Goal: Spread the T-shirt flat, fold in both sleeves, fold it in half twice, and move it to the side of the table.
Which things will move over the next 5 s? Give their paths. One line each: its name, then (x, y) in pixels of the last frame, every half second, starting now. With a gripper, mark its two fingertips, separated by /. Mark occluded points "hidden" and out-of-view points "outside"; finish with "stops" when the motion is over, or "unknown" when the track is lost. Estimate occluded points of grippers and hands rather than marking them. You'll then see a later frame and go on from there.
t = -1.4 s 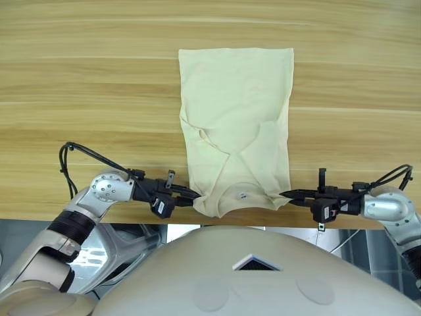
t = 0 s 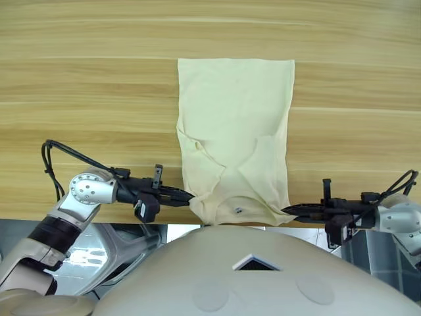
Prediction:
pale yellow T-shirt: (236, 140) (235, 129) (235, 117) (234, 108) (235, 102) (236, 96) (236, 93) (235, 93) (233, 93) (232, 93) (228, 126)
left gripper: (195, 197)/(193, 202) (191, 155)/(191, 160) (188, 113)/(188, 117) (186, 78)/(188, 82) (189, 71)/(191, 75) (192, 65)/(195, 68) (184, 56)/(191, 59) (158, 46)/(177, 48) (133, 35)/(163, 37) (126, 27)/(160, 34) (143, 33)/(175, 50)
right gripper: (281, 210)/(290, 217) (285, 161)/(290, 169) (289, 111)/(291, 120) (292, 72)/(290, 81) (290, 70)/(288, 79) (289, 69)/(286, 77) (295, 67)/(287, 73) (314, 62)/(293, 66) (332, 57)/(298, 59) (312, 52)/(279, 73) (268, 100)/(254, 137)

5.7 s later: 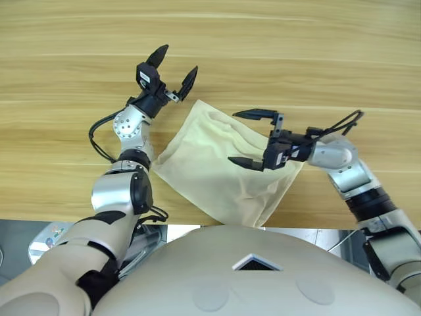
pale yellow T-shirt: (225, 167) (225, 167) (232, 134) (242, 117) (224, 132) (228, 137) (235, 135) stops
left gripper: (168, 45)/(197, 66) (170, 45)/(199, 66) (172, 46)/(201, 67) (172, 48)/(201, 69) (175, 52)/(203, 74) (176, 53)/(205, 74) (182, 64)/(203, 100) (178, 112)/(181, 146) (187, 141)/(181, 170) (195, 142)/(186, 171) (193, 155)/(187, 171)
right gripper: (232, 115)/(228, 158) (221, 84)/(210, 122) (247, 53)/(227, 90) (291, 51)/(257, 74) (285, 80)/(249, 93) (299, 88)/(261, 101) (310, 54)/(268, 87) (304, 111)/(285, 148) (281, 161)/(280, 196) (261, 162)/(263, 198) (257, 164)/(259, 195)

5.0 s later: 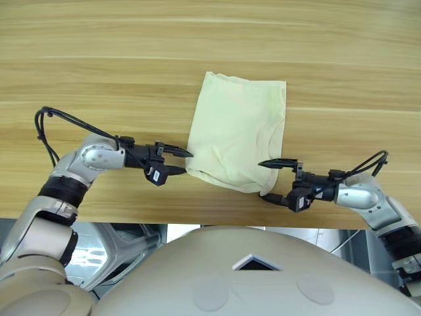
pale yellow T-shirt: (237, 135) (237, 136) (236, 139) (232, 152) (234, 154) (235, 133) (231, 121) (228, 115) stops
left gripper: (193, 155)/(187, 171) (195, 166)/(191, 175) (195, 178)/(193, 182) (193, 192)/(191, 196) (190, 181)/(188, 186) (193, 122)/(192, 128) (192, 95)/(193, 101) (183, 81)/(189, 88) (161, 66)/(178, 73) (162, 64)/(170, 73) (174, 80)/(177, 84)
right gripper: (257, 164)/(259, 195) (260, 173)/(263, 191) (264, 182)/(268, 190) (271, 189)/(277, 198) (276, 173)/(281, 183) (278, 115)/(277, 124) (268, 97)/(265, 105) (275, 87)/(268, 93) (301, 69)/(283, 71) (277, 27)/(254, 51) (223, 82)/(217, 93)

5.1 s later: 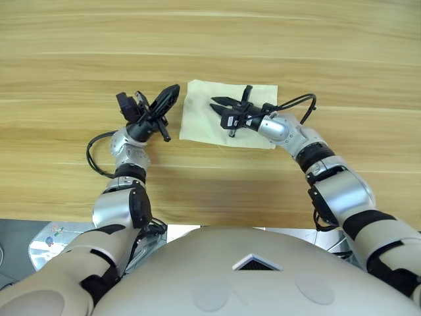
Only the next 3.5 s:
pale yellow T-shirt: (230, 115) (262, 100) (383, 120) (385, 123) (382, 121) stops
left gripper: (177, 84)/(180, 87) (180, 86)/(182, 89) (172, 80)/(174, 82) (157, 76)/(164, 80) (145, 72)/(158, 76) (141, 71)/(154, 75) (137, 72)/(143, 75) (135, 72)/(137, 76)
right gripper: (211, 98)/(210, 104) (258, 78)/(255, 81) (399, 103)/(395, 104) (404, 104)/(395, 106) (406, 63)/(385, 68) (378, 19)/(355, 27) (310, 47)/(300, 50) (269, 64)/(266, 64)

